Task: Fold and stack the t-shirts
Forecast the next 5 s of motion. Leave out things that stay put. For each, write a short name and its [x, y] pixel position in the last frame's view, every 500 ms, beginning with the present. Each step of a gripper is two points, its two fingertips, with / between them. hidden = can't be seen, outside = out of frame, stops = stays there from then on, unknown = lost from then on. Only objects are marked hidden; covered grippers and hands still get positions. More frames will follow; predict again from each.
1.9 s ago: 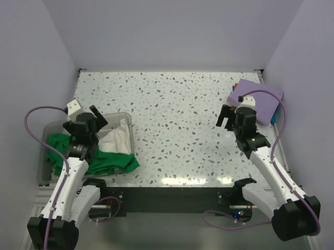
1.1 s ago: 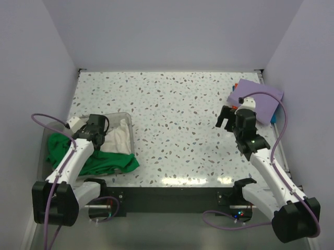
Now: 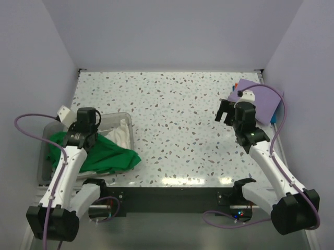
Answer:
green t-shirt: [92, 153] [116, 125] [140, 97] [159, 89] [169, 106] [171, 117] [171, 117] [171, 117] [178, 115] [184, 118] [185, 116]
robot's left gripper: [88, 129]/[88, 129] [96, 81]/[96, 81] [135, 34]/[135, 34] [161, 9]/[161, 9] [179, 68]/[190, 68] [152, 107]/[168, 107] [146, 122]/[162, 121] [151, 122]/[155, 122] [161, 109]/[161, 109] [173, 93]/[183, 95] [157, 107]/[170, 108]
robot's right gripper: [218, 112]/[236, 115] [216, 107]/[234, 110] [217, 104]/[236, 107] [220, 104]/[239, 107] [222, 106]/[241, 110] [208, 113]/[224, 114] [193, 105]/[207, 105] [190, 111]/[196, 111] [198, 123]/[198, 123] [194, 138]/[203, 141] [184, 126]/[194, 128]

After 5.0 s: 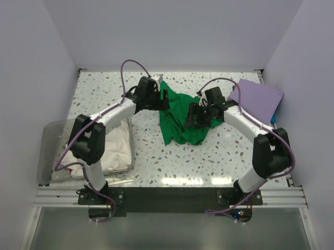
robot's left gripper: [157, 107]/[170, 108] [149, 129]/[161, 129] [149, 132]/[160, 132] [151, 134]/[162, 135] [159, 138]/[170, 140] [160, 141]/[170, 143] [167, 142]/[169, 142] [165, 141]/[165, 141] [144, 138]/[145, 138] [141, 137]/[148, 137] [139, 141]/[146, 142]
robot's right gripper: [184, 126]/[194, 128] [177, 123]/[185, 122] [175, 120]/[181, 118] [179, 120]/[183, 118] [181, 120]/[182, 120] [180, 117]/[182, 116] [181, 118]/[182, 118] [185, 116]/[186, 116] [192, 120]/[194, 119] [193, 124]/[195, 123] [194, 124]/[196, 124]

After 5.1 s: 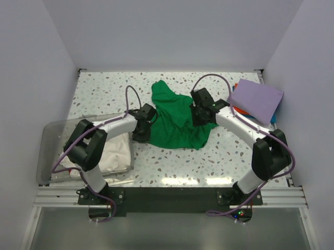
green t-shirt: [180, 119] [180, 119] [180, 119] [189, 111] [186, 92] [177, 105] [176, 87] [190, 54] [188, 86] [183, 116] [182, 119]
robot's left gripper: [139, 141]/[146, 142] [140, 140]/[146, 140] [145, 138]/[145, 138] [150, 98]/[150, 98] [121, 62]/[121, 62] [114, 40]/[114, 40] [138, 41]/[138, 41] [97, 13]/[97, 13] [87, 4]/[87, 4] [138, 53]/[150, 51] [135, 69]/[150, 66]
robot's right gripper: [194, 124]/[196, 124] [194, 124]/[196, 124] [195, 125]/[196, 125] [216, 101]/[216, 101] [255, 66]/[255, 66] [267, 48]/[267, 48] [238, 36]/[238, 36] [299, 12]/[299, 12] [332, 1]/[333, 1] [225, 39]/[230, 39] [206, 71]/[224, 71]

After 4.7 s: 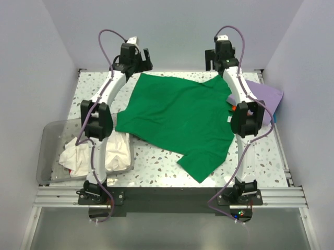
green t-shirt: [182, 119] [182, 119] [182, 119] [182, 119] [188, 119] [194, 119] [197, 118] [198, 116] [200, 115] [202, 113] [202, 113]
robot's left gripper: [138, 68]/[152, 65] [137, 78]/[151, 76] [138, 99]/[152, 96] [138, 103]/[152, 102] [153, 96]/[166, 97] [156, 96]/[170, 97] [147, 96]/[162, 97] [143, 109]/[158, 109] [150, 99]/[164, 99] [157, 95]/[171, 96] [134, 88]/[147, 88]
robot's right gripper: [210, 66]/[227, 64] [199, 87]/[216, 87] [196, 120]/[211, 122] [198, 127]/[213, 129] [210, 125]/[226, 129] [212, 127]/[227, 130] [206, 125]/[221, 127] [200, 131]/[215, 133] [201, 128]/[217, 130] [204, 123]/[219, 126] [204, 122]/[219, 125]

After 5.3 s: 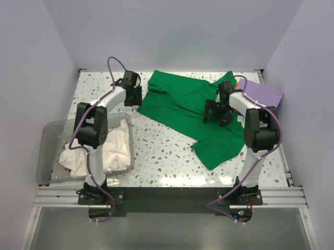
green t-shirt: [202, 113] [202, 113] [202, 113] [200, 108] [197, 105] [196, 105] [196, 105] [196, 105] [195, 106] [192, 107] [190, 109]
robot's left gripper: [133, 106]/[140, 105] [134, 111]/[140, 111] [139, 110]/[139, 110] [137, 105]/[137, 105] [136, 101]/[136, 101] [136, 100]/[136, 100] [136, 99]/[136, 99] [136, 100]/[136, 100] [135, 94]/[135, 94] [131, 88]/[131, 88] [129, 95]/[129, 95]
robot's right gripper: [204, 122]/[219, 126] [204, 122]/[219, 125] [204, 122]/[219, 125] [202, 117]/[216, 120] [197, 109]/[211, 112] [203, 155]/[214, 157] [207, 157]/[215, 160] [208, 156]/[212, 157] [213, 158]/[213, 158] [218, 165]/[218, 165] [217, 161]/[217, 161]

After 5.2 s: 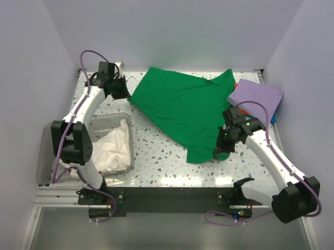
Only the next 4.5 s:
green t-shirt: [189, 109] [189, 105] [188, 102] stops
robot's left gripper: [130, 97]/[130, 97] [134, 90]/[134, 90] [138, 81]/[138, 81] [138, 81]/[138, 81] [138, 82]/[138, 82] [138, 84]/[138, 84] [138, 84]/[138, 84] [138, 85]/[138, 85] [139, 85]/[139, 85] [139, 88]/[139, 88]
robot's right gripper: [214, 153]/[214, 153] [217, 127]/[217, 127] [222, 110]/[222, 110] [230, 103]/[230, 103] [225, 111]/[227, 112] [222, 115]/[226, 117] [222, 116]/[228, 118] [224, 117]/[224, 117] stops

